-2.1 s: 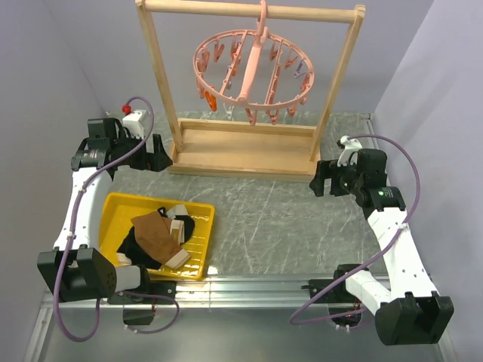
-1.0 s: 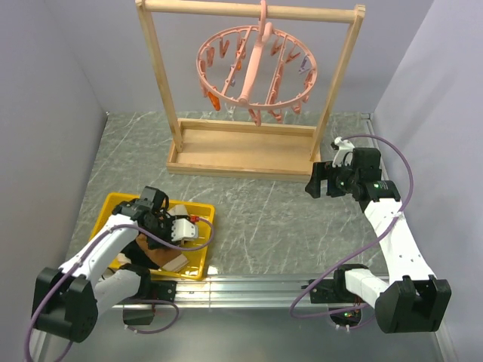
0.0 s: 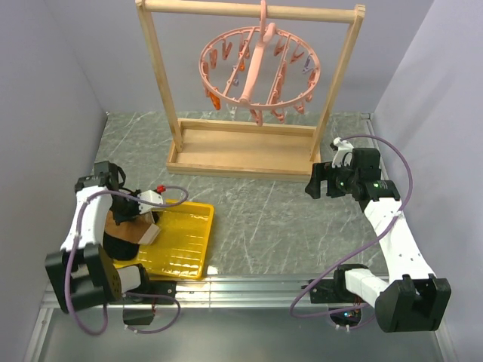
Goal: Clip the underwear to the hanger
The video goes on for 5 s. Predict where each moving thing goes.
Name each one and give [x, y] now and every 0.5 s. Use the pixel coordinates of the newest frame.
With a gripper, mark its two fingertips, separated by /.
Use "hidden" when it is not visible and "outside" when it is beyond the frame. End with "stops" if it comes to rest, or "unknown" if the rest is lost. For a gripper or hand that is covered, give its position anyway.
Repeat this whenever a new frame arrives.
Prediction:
brown underwear with beige waistband: [131, 225] [170, 206] [228, 213] [229, 248] [214, 235] [226, 229] [226, 232] stops
black underwear: [125, 237] [126, 234] [128, 232] [126, 232] [117, 228] stops
yellow plastic tray: [151, 235] [151, 235] [149, 235] [145, 235] [129, 232] stops
robot's left gripper: [134, 219]/[134, 220] [169, 187]/[169, 188] [233, 209]/[233, 210] [220, 241]/[220, 242] [203, 230]/[203, 231] [223, 220]/[223, 225] [224, 227]/[221, 238] [233, 221]/[230, 231] [222, 237]/[222, 237] [200, 263]/[195, 270] [219, 255]/[210, 271]
robot's right gripper: [307, 189]/[329, 186] [306, 187]/[327, 183] [308, 191]/[329, 186] [318, 201]/[339, 195] [313, 204]/[331, 197] [283, 211]/[294, 205] [267, 214]/[277, 210] [251, 218]/[261, 215] [242, 217]/[249, 213] [242, 225]/[245, 222] [244, 228]/[245, 227]

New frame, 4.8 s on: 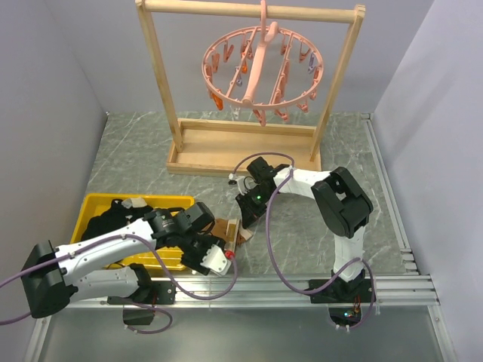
brown underwear with beige waistband: [227, 235] [228, 236] [226, 235] [228, 225] [227, 223] [226, 222] [226, 221] [224, 221] [243, 212] [257, 184] [261, 214]
robot's left gripper: [213, 253]/[203, 268] [217, 268]/[212, 276] [226, 245]/[226, 245] [221, 205]/[221, 205] [220, 201]/[220, 201] [219, 199]/[219, 199] [217, 198]/[217, 198] [216, 197]/[216, 197] [215, 194]/[215, 194] [217, 166]/[217, 166] [213, 212]/[213, 212]
robot's right gripper: [244, 228]/[244, 227] [245, 228]/[245, 228] [246, 225]/[254, 218] [251, 222]/[258, 219] [250, 227]/[256, 227] [256, 227]/[266, 229] [253, 226]/[267, 231] [244, 228]/[252, 231] [271, 203]/[271, 203] [314, 174]/[314, 174] [323, 211]/[323, 211]

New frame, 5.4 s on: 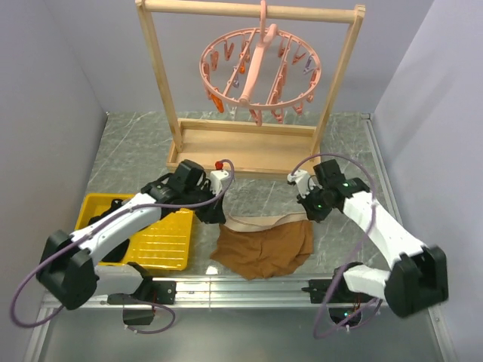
robot's left gripper: [225, 220]/[225, 220] [221, 213]/[221, 214] [214, 193]/[226, 208] [205, 165]/[224, 184] [216, 138]/[235, 156] [245, 142]/[255, 152] [253, 124]/[265, 133] [256, 120]/[267, 127] [258, 121]/[264, 125] stops
robot's right gripper: [309, 217]/[309, 217] [304, 209]/[304, 209] [296, 206]/[311, 192] [302, 164]/[328, 152] [283, 146]/[305, 136] [281, 136]/[302, 130] [276, 130]/[292, 124] [263, 129]/[274, 126] [261, 123]/[269, 122] [264, 118]/[269, 119] [266, 116]/[272, 117]

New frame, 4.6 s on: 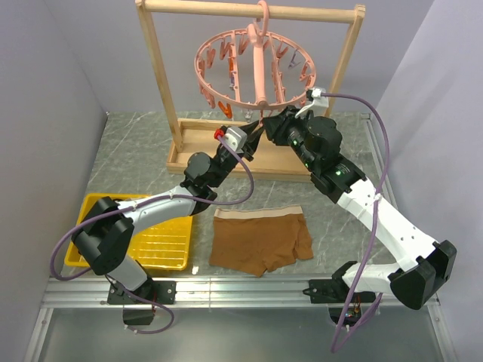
robot's left gripper: [261, 122]/[265, 125] [261, 123]/[264, 126] [262, 127]/[269, 134] [258, 128]/[270, 136] [261, 125]/[270, 131] [267, 123]/[268, 124] stops
robot's right gripper: [264, 118]/[270, 119] [267, 114]/[273, 116] [268, 113]/[270, 113] [265, 114]/[265, 114] [265, 116]/[265, 116] [263, 116]/[268, 116] [267, 130]/[279, 126] [257, 128]/[268, 124] [255, 122]/[268, 117] [252, 119]/[264, 114] [252, 117]/[262, 114]

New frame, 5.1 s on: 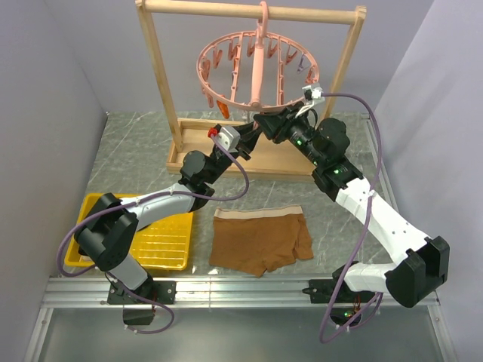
brown underwear with beige waistband: [260, 240] [260, 240] [260, 240] [260, 240] [262, 239] [263, 238] [260, 227] [255, 210] [253, 202] stops
robot's left gripper: [263, 124]/[265, 126] [262, 132]/[273, 144] [226, 178]/[236, 187] [210, 218]/[222, 219] [213, 218]/[222, 219] [224, 212]/[224, 212] [230, 192]/[230, 192] [239, 169]/[239, 169] [247, 161]/[247, 161] [247, 164]/[247, 164] [248, 154]/[248, 154]

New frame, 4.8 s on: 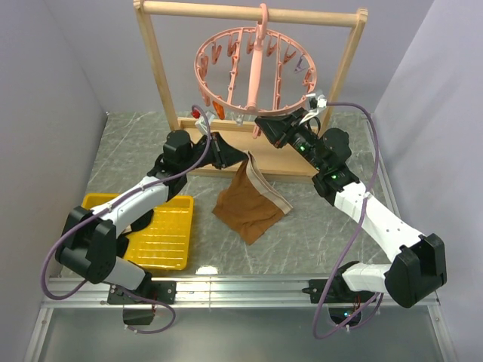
brown underwear with beige waistband: [251, 201] [251, 196] [251, 188] [250, 184] [252, 183] stops
robot's left gripper: [248, 156]/[248, 156] [249, 153]/[249, 153] [250, 145]/[250, 145] [252, 140]/[252, 140] stops

